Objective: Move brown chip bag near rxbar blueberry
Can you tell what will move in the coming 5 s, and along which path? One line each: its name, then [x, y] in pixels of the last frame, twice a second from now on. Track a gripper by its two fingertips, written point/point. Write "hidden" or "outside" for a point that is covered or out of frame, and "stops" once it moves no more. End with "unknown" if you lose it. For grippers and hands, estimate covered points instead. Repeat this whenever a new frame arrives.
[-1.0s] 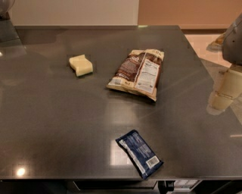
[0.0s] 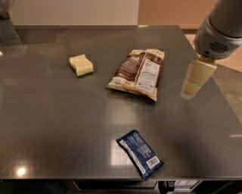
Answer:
brown chip bag: [138, 74] [138, 74] [138, 74] [138, 74] [138, 74] [138, 74] [138, 74] [136, 74] [132, 75] [132, 83] [132, 90]
robot gripper: [186, 96]/[195, 45] [169, 92]/[179, 47] [157, 92]/[167, 51] [146, 95]/[156, 56] [141, 97]/[150, 60] [141, 99]/[148, 66] [143, 95]/[147, 77] [143, 91]/[144, 84] [138, 89]/[140, 84] [140, 96]/[141, 91] [142, 103]/[143, 98]

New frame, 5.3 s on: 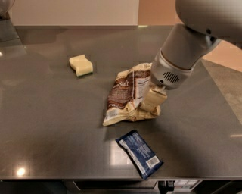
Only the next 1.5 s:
brown chip bag: [132, 95] [132, 99] [132, 102] [132, 105]
robot gripper: [143, 108]/[144, 102] [143, 116]/[145, 97] [143, 123]/[147, 93] [143, 128]/[147, 89]

